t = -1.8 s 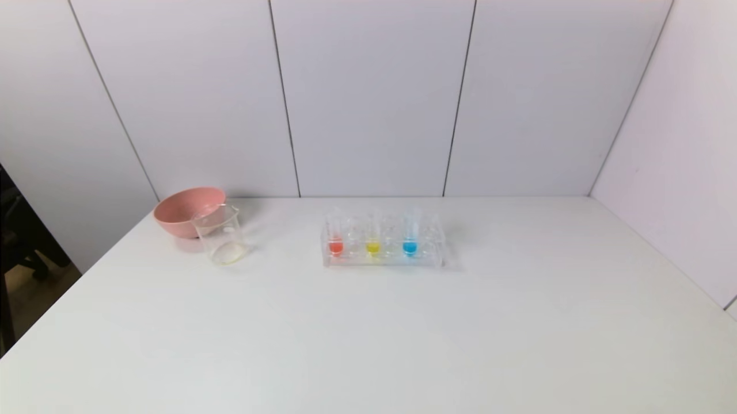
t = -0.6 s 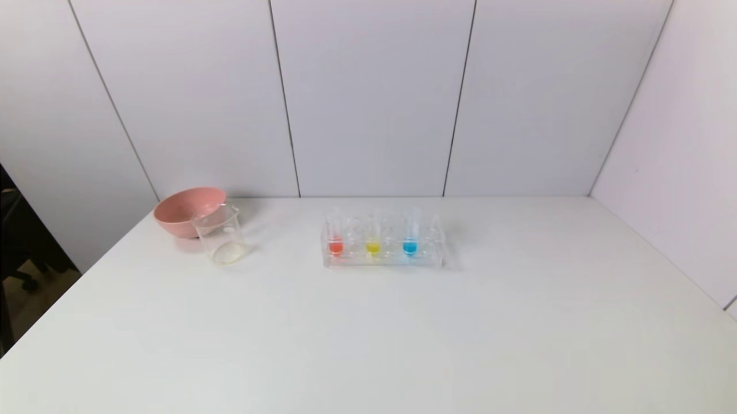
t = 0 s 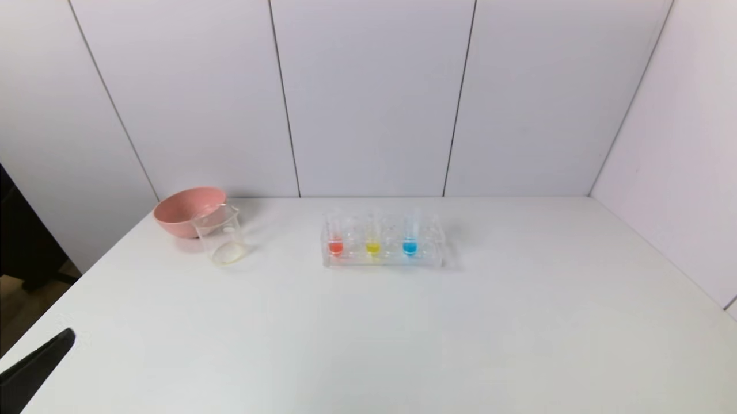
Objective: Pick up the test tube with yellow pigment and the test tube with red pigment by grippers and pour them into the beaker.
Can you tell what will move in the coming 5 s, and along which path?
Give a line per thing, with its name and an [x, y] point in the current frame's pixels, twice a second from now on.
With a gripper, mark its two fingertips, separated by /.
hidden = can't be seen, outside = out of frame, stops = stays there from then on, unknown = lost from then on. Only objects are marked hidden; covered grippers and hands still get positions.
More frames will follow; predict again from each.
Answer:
test tube with red pigment: [335, 233] [335, 233] [335, 233] hidden hidden hidden hidden hidden hidden [274, 207] [209, 211]
robot's left gripper: outside/[73, 324] [167, 267]/[222, 287] [279, 231]/[335, 240] [299, 220]/[352, 221] [304, 217]/[354, 216] [307, 218]/[354, 217] [324, 217]/[341, 217] [328, 208]/[340, 207] [325, 172]/[338, 172] [298, 175]/[312, 177] [196, 190]/[209, 193]

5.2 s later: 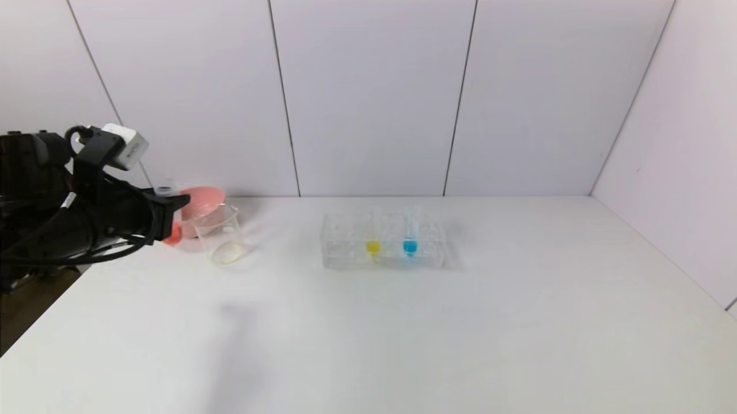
test tube with red pigment: [169, 213] [157, 195] [159, 203] [162, 209] [167, 210] [169, 214] [167, 218] [166, 218] [170, 217] [171, 215] [172, 212]
robot's left gripper: [167, 192]/[180, 196] [160, 176]/[171, 181] [170, 187]/[177, 194] [174, 193]/[179, 200] [186, 198]/[191, 207] [187, 202]/[191, 211] [183, 206]/[186, 216] [183, 207]/[186, 218] [184, 208]/[186, 219] [174, 205]/[175, 217] [179, 204]/[180, 216]

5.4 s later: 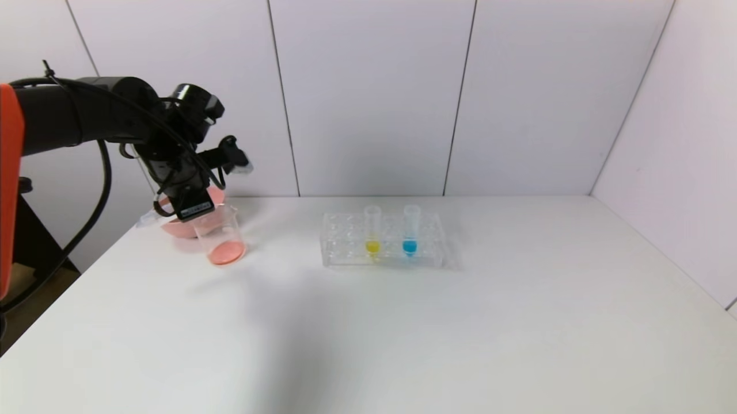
test tube with red pigment: [173, 209] [161, 182] hidden hidden hidden [188, 212] [191, 213] [196, 215] [196, 215] hidden [196, 215]
robot's left gripper: [188, 197]/[193, 207] [163, 158]/[176, 163] [119, 144]/[135, 143] [128, 158]/[142, 155] [153, 171]/[165, 168] [149, 174]/[176, 166] [135, 167]/[185, 154] [151, 182]/[202, 178] [226, 233]/[274, 253] [301, 241]/[358, 256] [347, 229]/[402, 233]

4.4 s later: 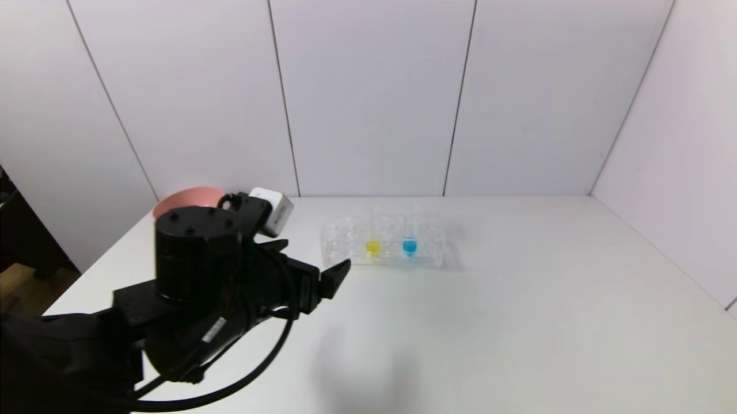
test tube with yellow pigment: [373, 233] hidden hidden hidden hidden hidden hidden hidden hidden hidden [162, 213]
robot's left gripper: [288, 244]/[344, 260] [342, 228]/[399, 232] [350, 220]/[401, 223] [347, 214]/[396, 215] [347, 213]/[391, 214] [365, 212]/[378, 212] [367, 208]/[378, 208] [367, 182]/[379, 183] [358, 161]/[372, 163] [262, 158]/[274, 161] [174, 188]/[183, 193]

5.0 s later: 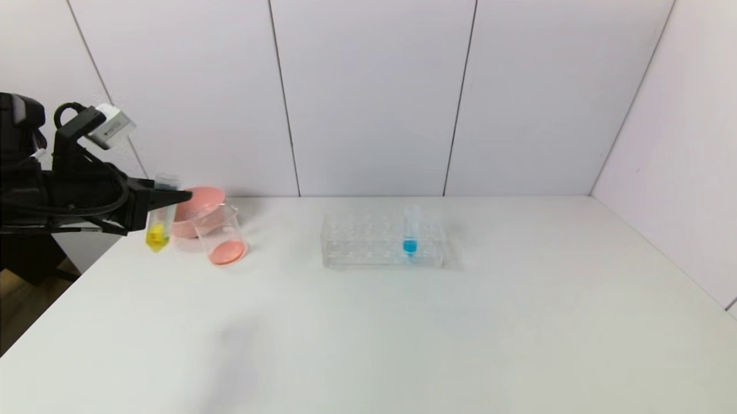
robot's left gripper: [174, 188]/[183, 193] [173, 182]/[180, 188] [180, 189]/[185, 195] [184, 199]/[188, 205] [196, 200]/[200, 208] [188, 199]/[192, 208] [186, 203]/[190, 212] [184, 204]/[187, 213] stops

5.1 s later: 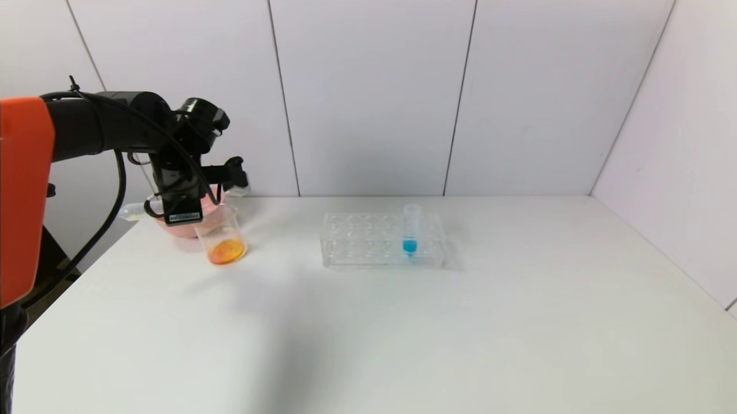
test tube with yellow pigment: [160, 209] [154, 209] [153, 198] [161, 182] [171, 190] [181, 198] [186, 203] stops
robot's left gripper: [180, 202]/[182, 213] [175, 198]/[177, 209] [170, 186]/[179, 193] [153, 153]/[166, 153] [156, 152]/[168, 149] [177, 175]/[188, 172] [167, 172]/[198, 166] [141, 133]/[194, 123] [100, 95]/[172, 92] outside outside

